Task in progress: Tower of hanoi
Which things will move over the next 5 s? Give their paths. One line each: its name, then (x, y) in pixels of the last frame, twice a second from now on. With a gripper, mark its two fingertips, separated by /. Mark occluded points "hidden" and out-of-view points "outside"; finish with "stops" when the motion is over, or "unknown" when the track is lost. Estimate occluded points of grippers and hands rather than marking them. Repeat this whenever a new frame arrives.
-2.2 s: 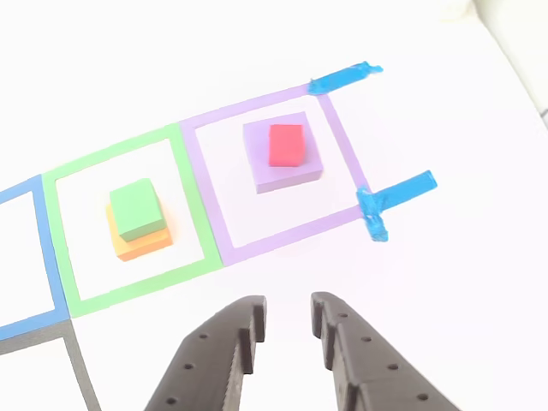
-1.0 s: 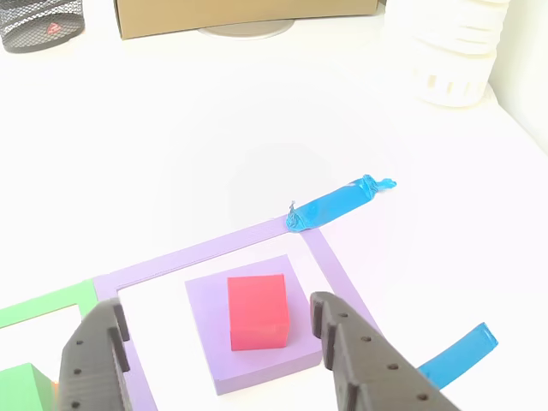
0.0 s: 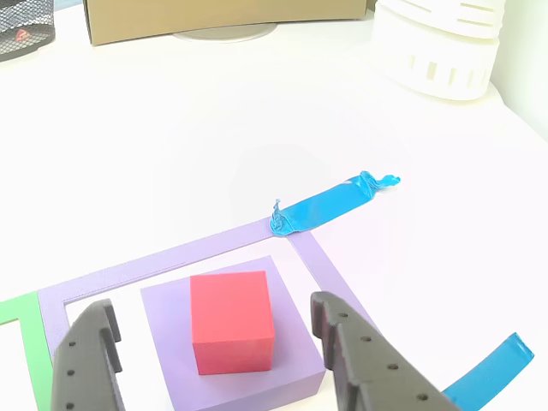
small red cube: (232, 323) (249, 318) (263, 313) (266, 313) stops
flat purple block: (231, 342) (242, 340) (255, 338) (280, 341) (305, 344) (324, 224) (348, 177) (401, 251) (444, 296) (481, 329) (494, 323)
dark grey two-finger gripper: (105, 301)/(318, 295) (144, 298)/(318, 295) (179, 295)/(318, 295) (199, 295)/(319, 295) (219, 295)/(319, 295) stops

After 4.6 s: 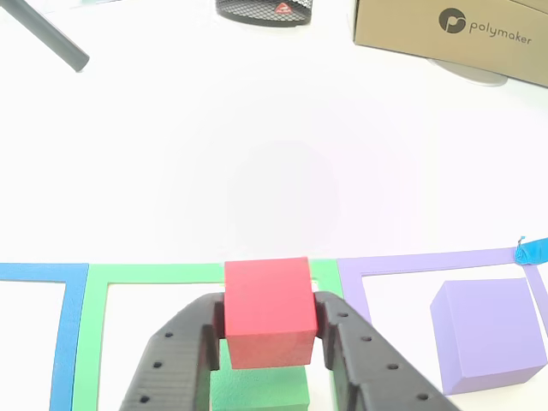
small red cube: (270, 313) (270, 313) (268, 313) (227, 345) (175, 305) (110, 237) (52, 270) hidden hidden hidden hidden
flat purple block: (489, 336) (495, 319) (503, 310) (464, 326) (376, 262) (258, 173) (205, 182) (142, 312) (163, 402) (137, 325) (192, 313)
dark grey two-finger gripper: (219, 295)/(319, 295) (219, 295)/(319, 295) (200, 295)/(318, 295) (127, 300)/(318, 295) (226, 298)/(318, 295) (258, 298)/(318, 295) (192, 295)/(318, 295) (51, 312)/(318, 295) (27, 318)/(318, 295) stops

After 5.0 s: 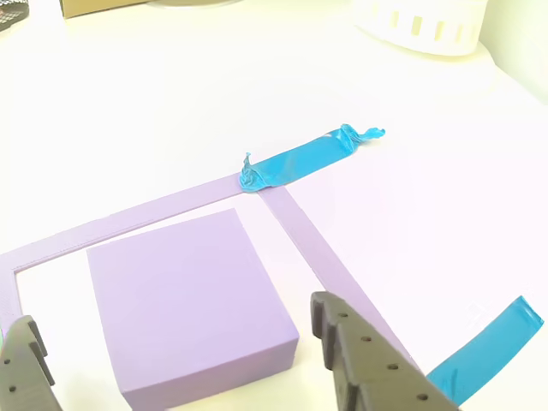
small red cube: hidden hidden hidden hidden hidden (136, 357) (267, 300) (365, 313) (463, 354) (516, 379) hidden
flat purple block: (192, 313) (184, 303) (208, 291) (217, 285) stops
dark grey two-finger gripper: (27, 318)/(318, 295) (49, 312)/(318, 295) (99, 303)/(319, 295) (113, 300)/(321, 295) stops

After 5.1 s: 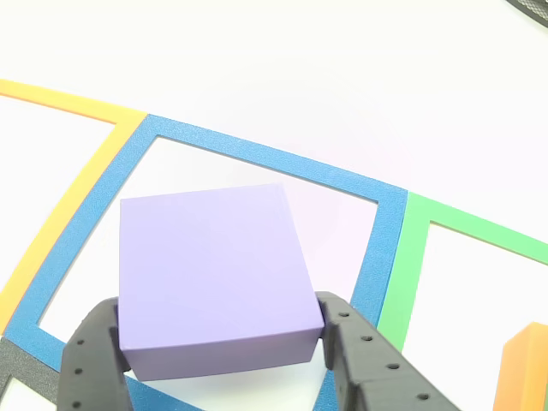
small red cube: hidden hidden hidden hidden hidden (461, 303) (325, 182) (270, 167) (211, 204) (229, 299) (245, 353)
flat purple block: (218, 284) (218, 284) (218, 284) (208, 301) (208, 390) (188, 252) (134, 179) (98, 191) (5, 253) (0, 336) (0, 381)
dark grey two-finger gripper: (114, 300)/(321, 295) (114, 300)/(321, 295) (114, 300)/(321, 295) (84, 305)/(318, 295) (123, 298)/(318, 295) (256, 298)/(318, 295) (259, 298)/(318, 295) (246, 296)/(318, 295) (104, 301)/(318, 295) (94, 303)/(318, 295) (94, 303)/(318, 295)

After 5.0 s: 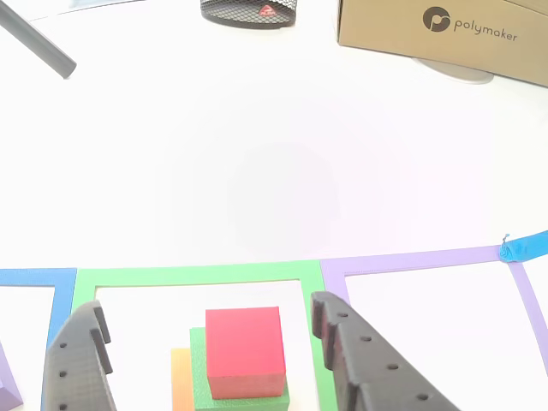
small red cube: (245, 353) (220, 351) (225, 337) (245, 313) (253, 307) (262, 302) (270, 298) stops
flat purple block: (0, 381) hidden hidden hidden hidden hidden (0, 360) (57, 302) (170, 208) (210, 207) (212, 266)
dark grey two-finger gripper: (94, 303)/(318, 295) (94, 303)/(318, 295) (103, 302)/(318, 295) (127, 299)/(318, 295) (156, 297)/(318, 295) (187, 296)/(320, 295) (218, 295)/(321, 295) stops

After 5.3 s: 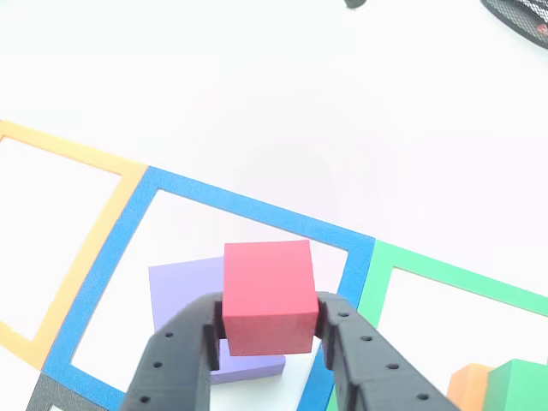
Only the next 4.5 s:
small red cube: (270, 298) (270, 298) (270, 298) (270, 298) (267, 299) (251, 350) (179, 293) (107, 221) (103, 247) (49, 244)
flat purple block: (216, 320) (229, 327) (240, 337) (244, 346) (243, 332) (231, 374) (170, 307) (107, 230) (102, 258) (52, 255)
dark grey two-finger gripper: (218, 295)/(321, 295) (218, 295)/(321, 295) (218, 295)/(321, 295) (218, 295)/(321, 295) (177, 295)/(319, 295) (140, 297)/(318, 295) (232, 297)/(318, 295) (259, 298)/(318, 295) (259, 298)/(318, 295) (202, 295)/(318, 295)

